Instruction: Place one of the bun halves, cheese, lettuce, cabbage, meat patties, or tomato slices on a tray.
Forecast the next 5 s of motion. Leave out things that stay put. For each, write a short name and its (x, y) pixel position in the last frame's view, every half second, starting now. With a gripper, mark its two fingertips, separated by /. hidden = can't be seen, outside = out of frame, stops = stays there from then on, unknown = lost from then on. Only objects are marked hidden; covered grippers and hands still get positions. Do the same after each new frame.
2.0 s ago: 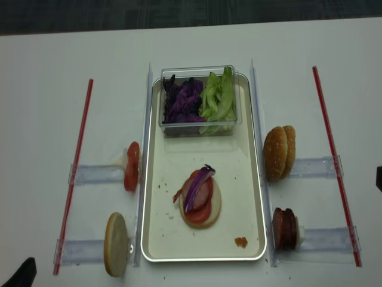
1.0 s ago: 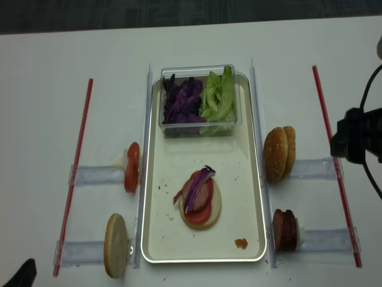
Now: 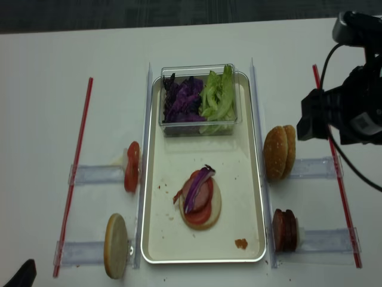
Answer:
right gripper: (298, 139)/(342, 144) (272, 139)/(313, 143) (260, 139)/(299, 142) (256, 137)/(294, 141) (253, 138)/(291, 142) (250, 140)/(287, 144) (248, 142)/(285, 146) (253, 144)/(283, 148) (258, 148)/(280, 150) (263, 151)/(278, 152) (264, 152)/(279, 153)

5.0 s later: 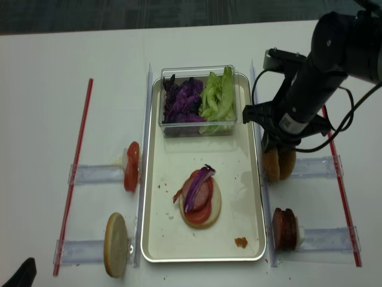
sesame bun top: (272, 156) (270, 154) (270, 154) (267, 155) (253, 154) (235, 156) (217, 158) (206, 158) (199, 162) (197, 172) (196, 178)
right gripper: (264, 152)/(279, 153) (263, 148)/(277, 149) (262, 148)/(277, 149) (260, 148)/(275, 149) (247, 148)/(261, 148) (231, 149)/(244, 150) (215, 150)/(227, 153) (206, 149)/(217, 153) (199, 152)/(211, 158) (197, 163)/(209, 169) (196, 168)/(208, 175)

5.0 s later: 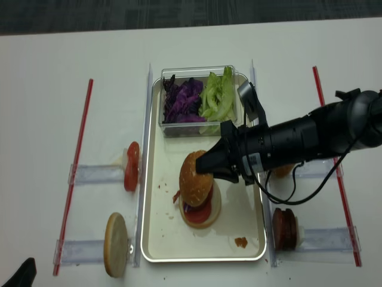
sesame bun top: (196, 178) (197, 185) (198, 187) (200, 190) (201, 191) (201, 194) (201, 196) (201, 198) stops
right gripper: (196, 168)/(208, 175) (197, 174)/(209, 182) (196, 174)/(210, 185) (198, 178)/(212, 191) (197, 178)/(216, 196) (203, 182)/(220, 197) (209, 173)/(228, 184) (215, 164)/(236, 172) (224, 152)/(247, 157) (244, 126)/(270, 127) (269, 108)/(297, 108)

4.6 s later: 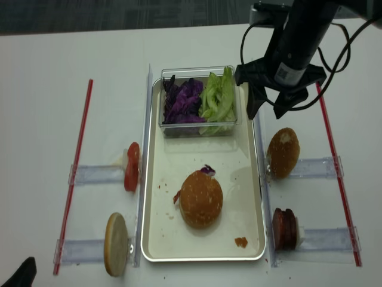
right gripper: (250, 119)/(277, 118) (276, 104)/(304, 104) (302, 88)/(332, 90) (324, 76)/(355, 77) (332, 74)/(364, 72) outside outside outside outside outside outside

